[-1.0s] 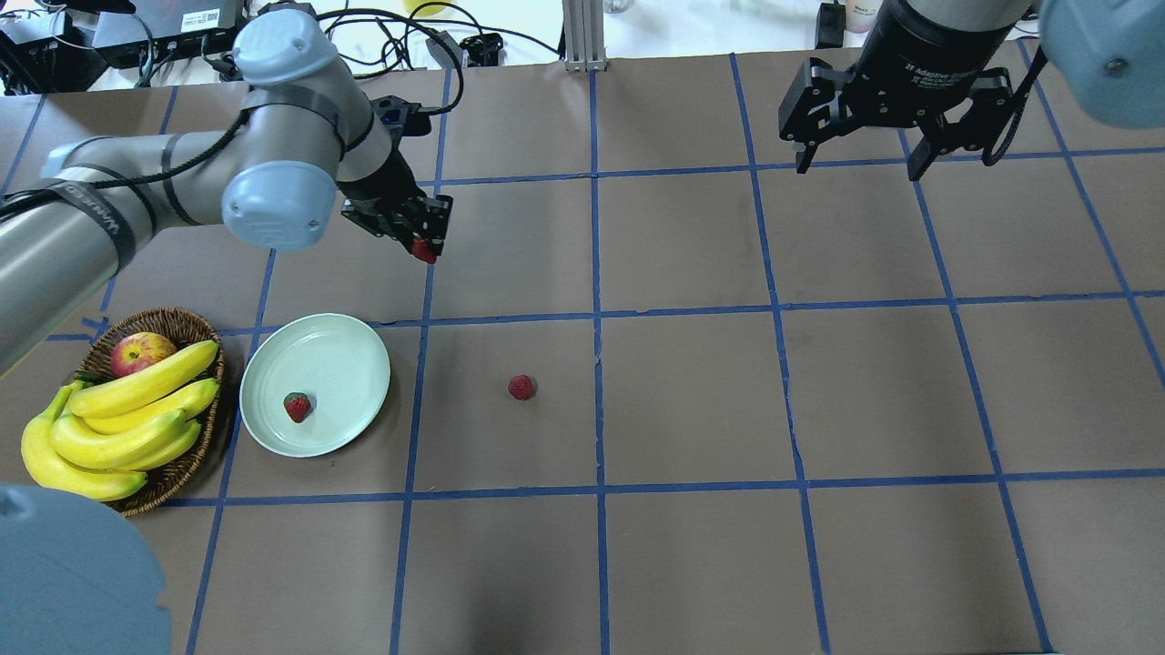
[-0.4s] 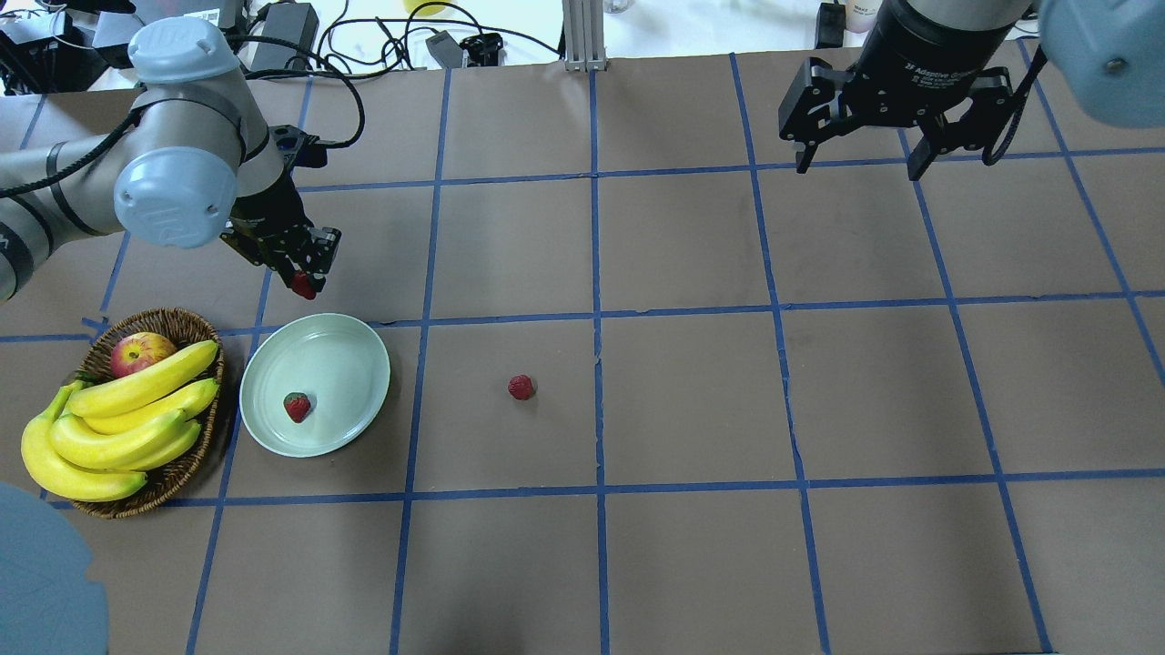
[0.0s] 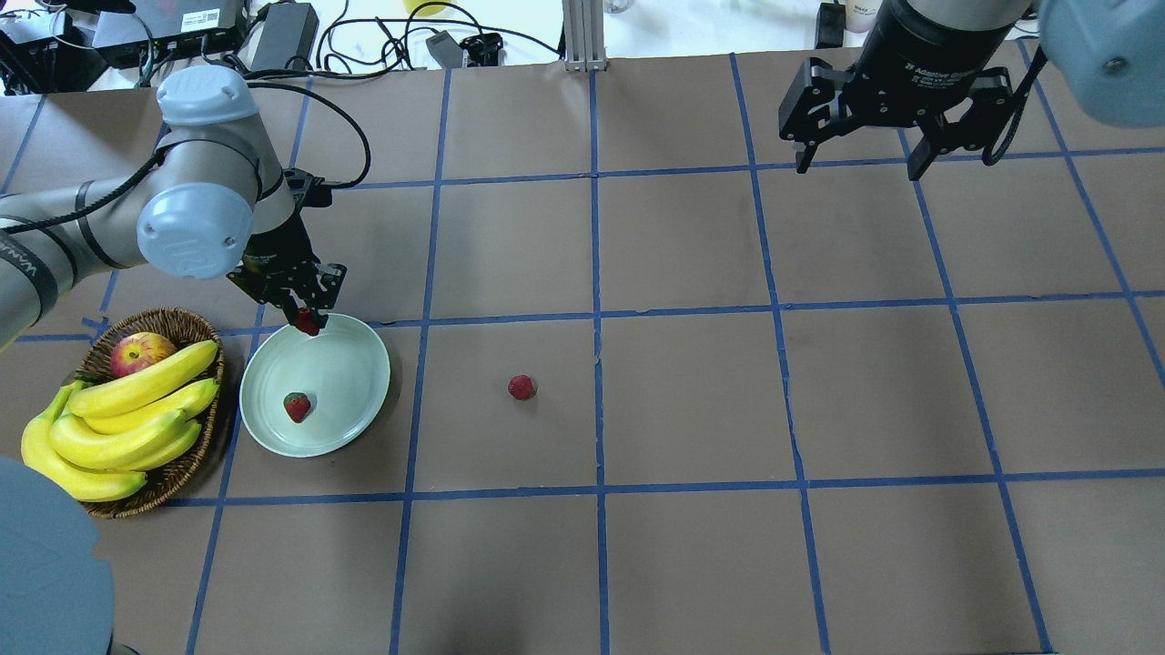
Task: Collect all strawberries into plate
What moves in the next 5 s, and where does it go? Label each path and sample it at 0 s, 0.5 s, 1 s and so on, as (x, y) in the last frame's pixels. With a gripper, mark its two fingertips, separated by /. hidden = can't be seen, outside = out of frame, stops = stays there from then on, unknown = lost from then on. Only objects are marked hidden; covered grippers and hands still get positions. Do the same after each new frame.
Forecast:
red strawberry: (308, 322) (316, 343) (322, 369) (338, 369) stops
red strawberry: (521, 388) (521, 388) (521, 388) (521, 388) (521, 388) (521, 388) (521, 388) (520, 385) (512, 356) (490, 332) (385, 334)
robot's left gripper: (297, 324)/(321, 325) (306, 351)/(329, 350) (282, 343)/(345, 335) (328, 325)/(396, 307) (434, 332)/(496, 304) (482, 368)/(542, 340) (485, 390)/(544, 362) (502, 395)/(546, 373) (515, 392)/(535, 382) (484, 329)/(505, 320) (338, 298)/(362, 292)

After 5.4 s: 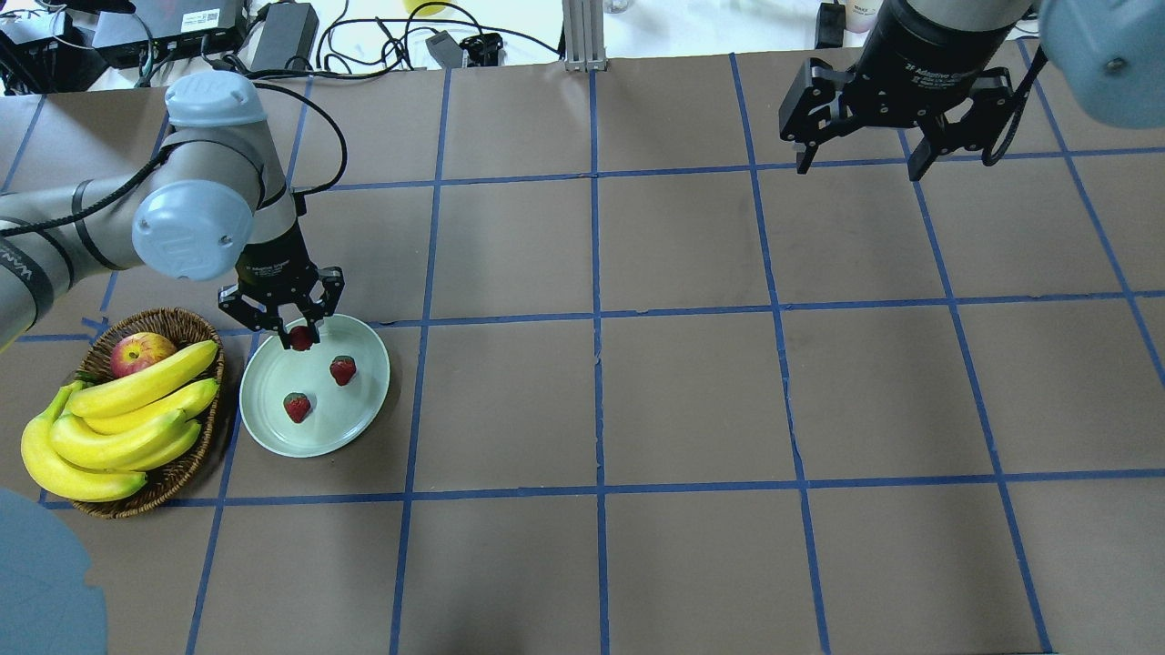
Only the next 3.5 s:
red strawberry: (300, 337) (311, 336) (322, 335) (333, 340) stops
robot's left gripper: (291, 343)/(315, 337) (290, 375)/(316, 368) (266, 325)/(334, 305) (247, 234)/(322, 208) (240, 182)/(322, 158) (230, 199)/(319, 184) (222, 204)/(314, 189) (225, 212)/(317, 197)

